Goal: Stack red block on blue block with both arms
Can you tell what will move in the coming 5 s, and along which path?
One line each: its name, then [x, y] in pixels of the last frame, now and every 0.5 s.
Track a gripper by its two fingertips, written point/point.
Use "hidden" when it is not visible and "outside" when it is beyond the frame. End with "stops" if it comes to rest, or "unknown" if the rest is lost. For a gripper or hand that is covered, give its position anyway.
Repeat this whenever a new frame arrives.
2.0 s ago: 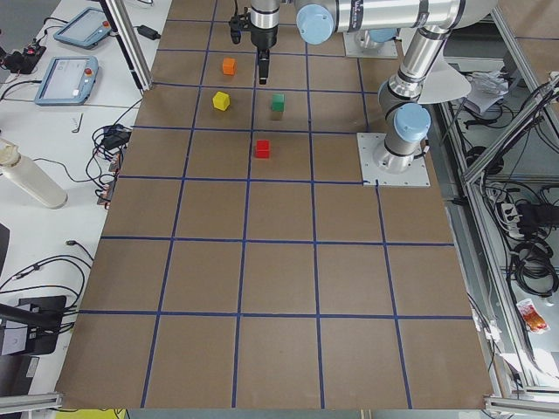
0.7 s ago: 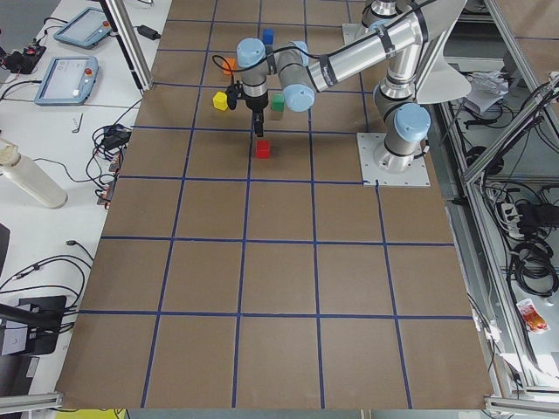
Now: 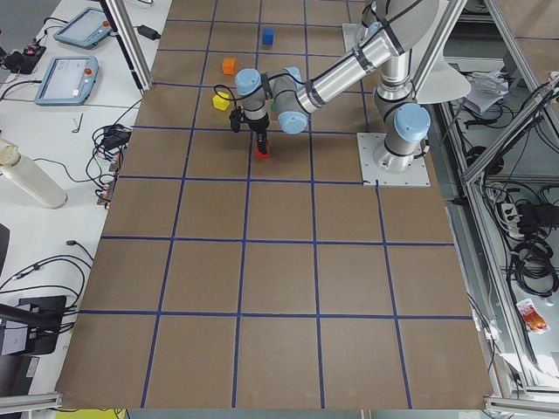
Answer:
red block: [262, 149] [254, 123] [245, 96] [245, 72] [261, 61] [266, 66] [269, 69] stops
left gripper: [263, 154]/[263, 146] [255, 127]/[255, 119] [247, 100]/[247, 93] [247, 76]/[247, 70] [262, 63]/[262, 58] [267, 68]/[267, 62] [268, 72]/[268, 67] [261, 76]/[261, 70] [253, 82]/[253, 75] [245, 87]/[245, 79] [253, 80]/[253, 72]
right gripper: outside outside outside outside outside outside outside outside outside [265, 51]/[265, 45] [267, 68]/[267, 61]

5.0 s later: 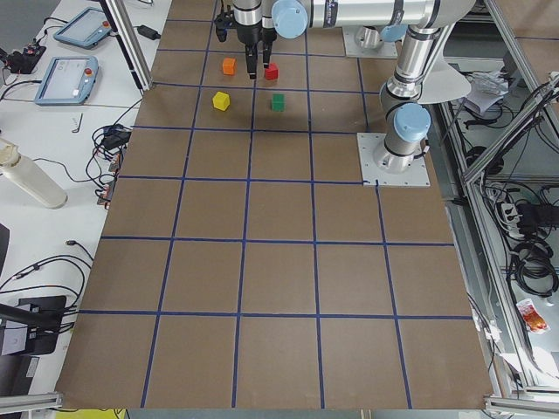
red block: [271, 71] [271, 71] [271, 72] hidden hidden hidden [268, 28] stops
left gripper: [252, 79]/[252, 72] [254, 84]/[254, 76] [257, 88]/[257, 81] [257, 90]/[257, 82] stops
right gripper: [266, 68]/[266, 61] [269, 71]/[269, 65] [271, 75]/[271, 68] [270, 56]/[270, 50] [269, 34]/[269, 28] stops

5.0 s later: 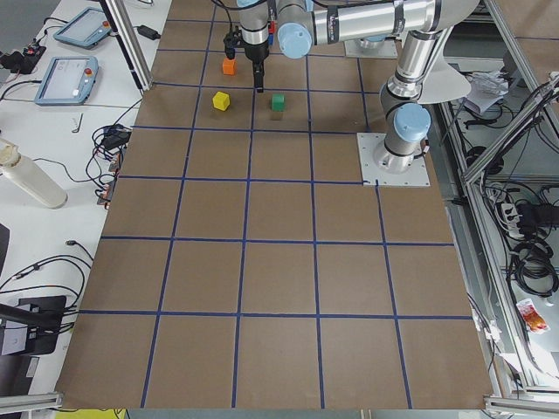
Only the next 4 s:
left gripper: [259, 93]/[259, 85] [259, 93]/[259, 85] [259, 93]/[259, 86] [259, 93]/[259, 85] [259, 93]/[259, 85] [259, 91]/[259, 83] [258, 86]/[259, 78] [256, 79]/[257, 71] [255, 73]/[256, 65]
right gripper: [268, 30]/[268, 24] [268, 30]/[268, 24] [268, 29]/[268, 24] [268, 28]/[268, 22] [268, 26]/[268, 20] [268, 19]/[268, 13] outside outside outside

